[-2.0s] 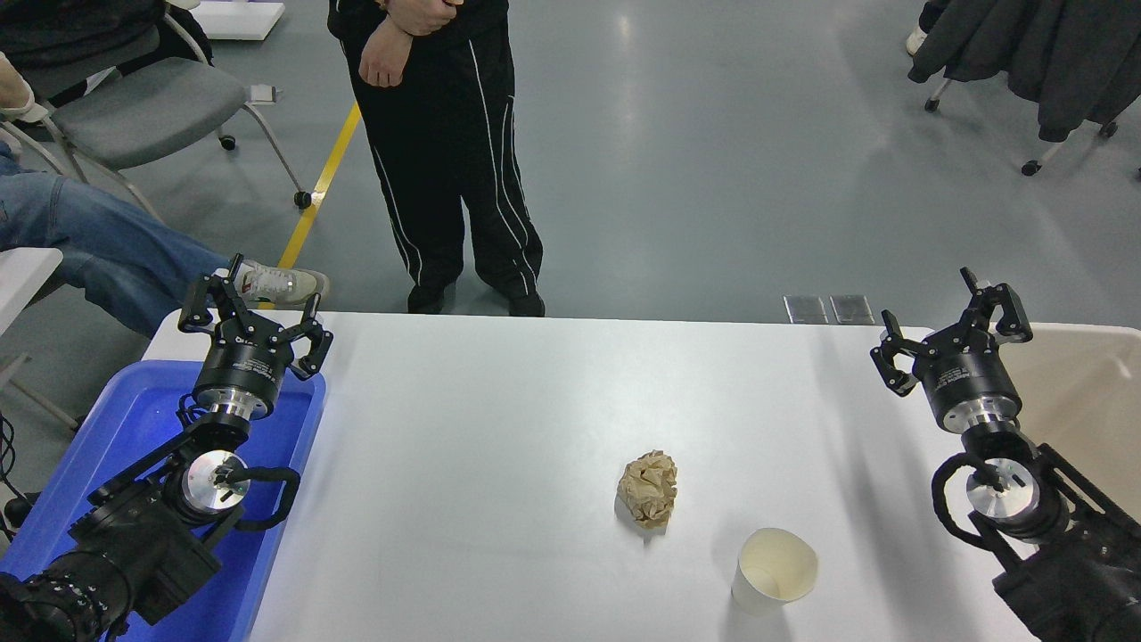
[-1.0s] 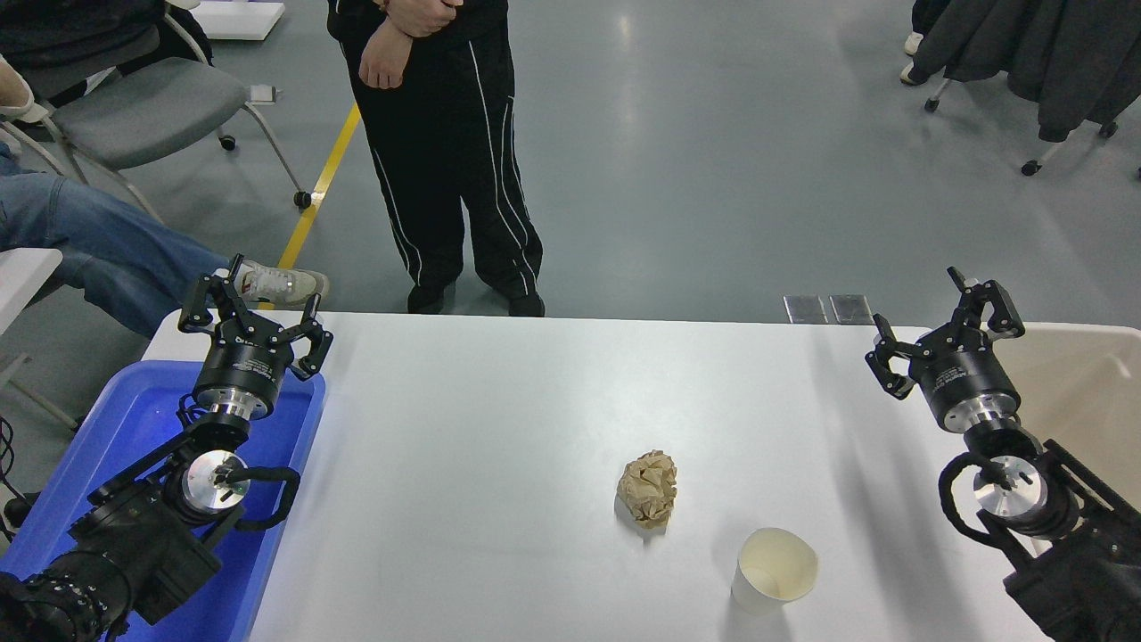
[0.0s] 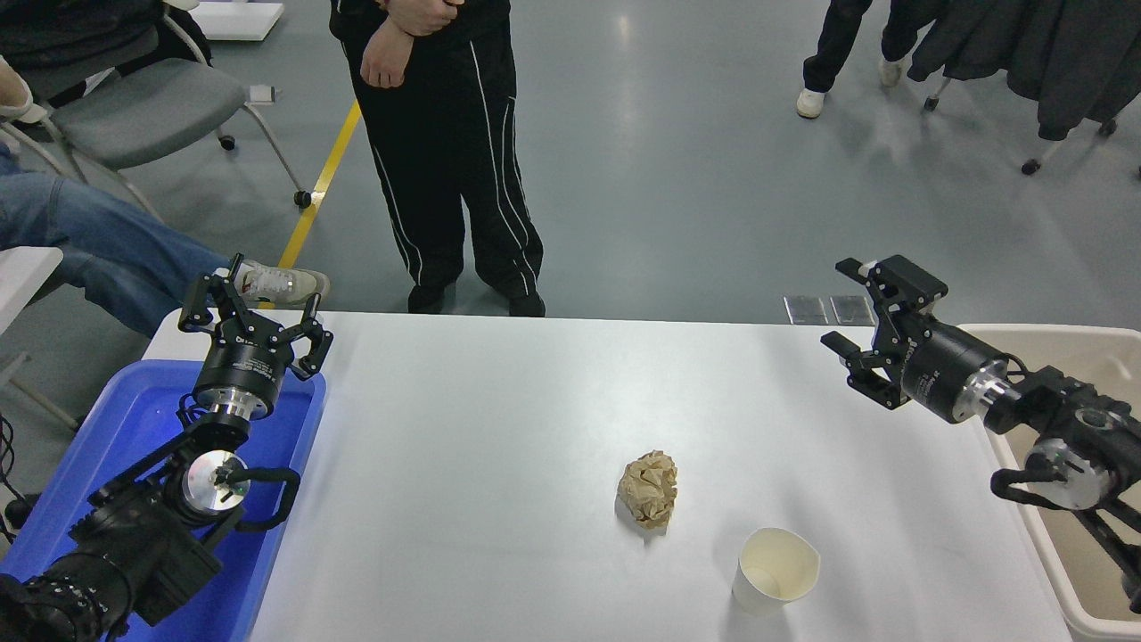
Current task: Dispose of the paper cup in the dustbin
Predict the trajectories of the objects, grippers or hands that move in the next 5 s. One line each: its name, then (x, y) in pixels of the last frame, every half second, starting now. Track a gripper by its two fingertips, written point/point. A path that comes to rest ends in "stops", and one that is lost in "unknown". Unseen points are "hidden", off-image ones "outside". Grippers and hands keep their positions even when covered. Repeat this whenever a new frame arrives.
white paper cup: (772, 572) (772, 572) (772, 572) (772, 572) (772, 570) (771, 554) (778, 507) (801, 439) (831, 380) (883, 336) (975, 285)
robot's right gripper: (840, 258)/(825, 325) (750, 376)/(789, 410) (762, 516)/(817, 508) (771, 566)/(823, 542) (785, 562)/(786, 561) (787, 555)/(787, 555) (793, 503)/(793, 503) (824, 414)/(824, 414) (842, 371)/(842, 371) (896, 331)/(896, 331) (994, 279)/(994, 279)

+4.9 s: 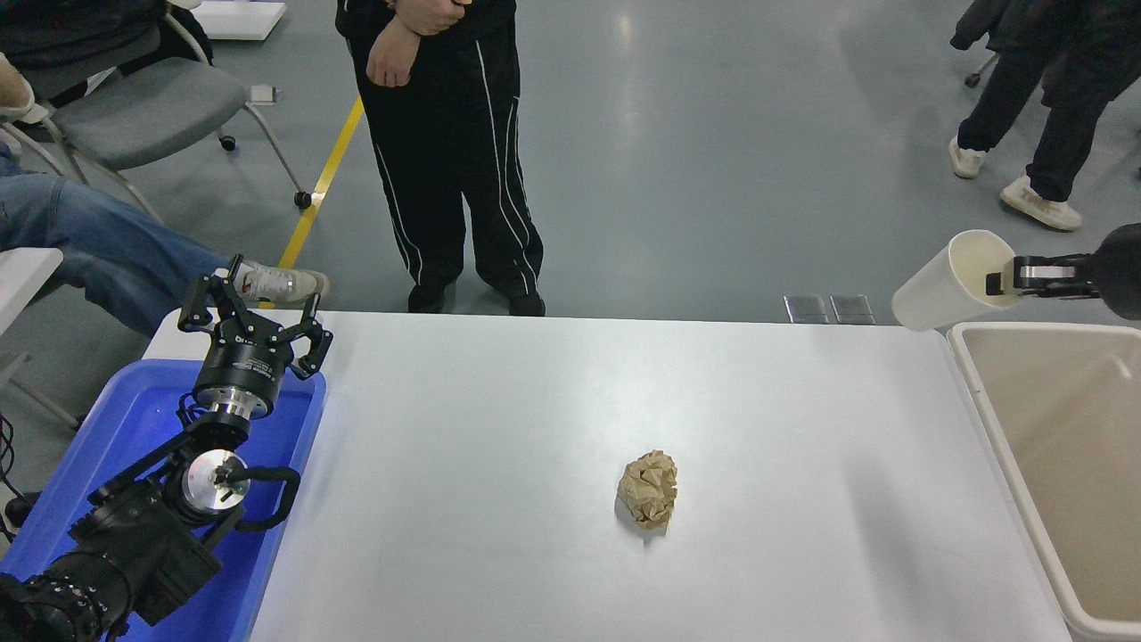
white paper cup: (956, 282) (1056, 298) (1094, 338) (1133, 394) (1130, 437) (1083, 491) hidden hidden hidden hidden hidden
robot's right gripper: (970, 285)/(970, 285) (1076, 301)/(1076, 301) (1137, 366)/(1137, 366) outside outside outside (1136, 430)/outside outside (1136, 354)/outside (1058, 277)/(1029, 344) (981, 252)/(934, 311)

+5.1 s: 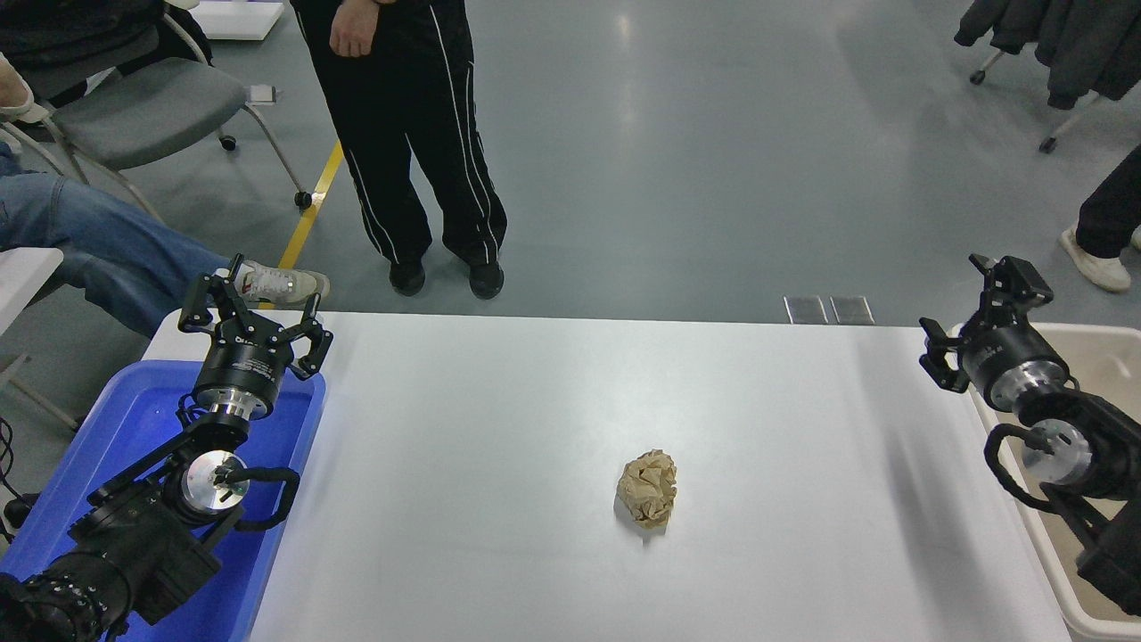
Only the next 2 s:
robot's right gripper: (966, 251)/(916, 308) (931, 242)/(874, 292) (928, 243)/(868, 290) (928, 246)/(868, 293) (932, 254)/(872, 300)

